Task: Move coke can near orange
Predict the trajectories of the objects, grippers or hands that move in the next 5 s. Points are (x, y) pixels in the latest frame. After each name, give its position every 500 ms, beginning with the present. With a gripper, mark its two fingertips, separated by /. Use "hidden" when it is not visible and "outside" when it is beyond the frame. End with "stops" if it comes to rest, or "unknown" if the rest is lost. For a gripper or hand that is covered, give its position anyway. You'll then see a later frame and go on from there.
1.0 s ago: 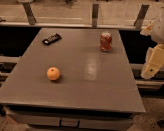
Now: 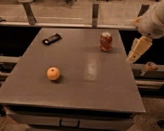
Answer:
red coke can: (106, 41) (106, 41) (106, 41) (106, 41) (106, 41) (106, 40) (106, 40) (104, 37) (101, 34) (92, 40) (83, 46)
robot gripper: (129, 61)/(132, 23) (118, 52)/(123, 18) (117, 52)/(123, 18) (109, 52)/(118, 24) (105, 50)/(113, 28) (102, 46)/(109, 30) (100, 42)/(106, 33) (98, 39)/(103, 30) (96, 35)/(101, 25) (86, 41)/(93, 31) (77, 48)/(84, 36)

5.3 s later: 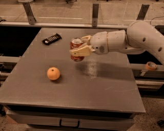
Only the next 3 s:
red coke can: (77, 50) (70, 55) (66, 59) (67, 62) stops
robot gripper: (71, 52)/(78, 40) (63, 58)/(70, 45) (60, 62)/(67, 49) (63, 71)/(69, 47) (72, 62)/(80, 35) (85, 43)/(94, 17) (99, 25)/(109, 0)

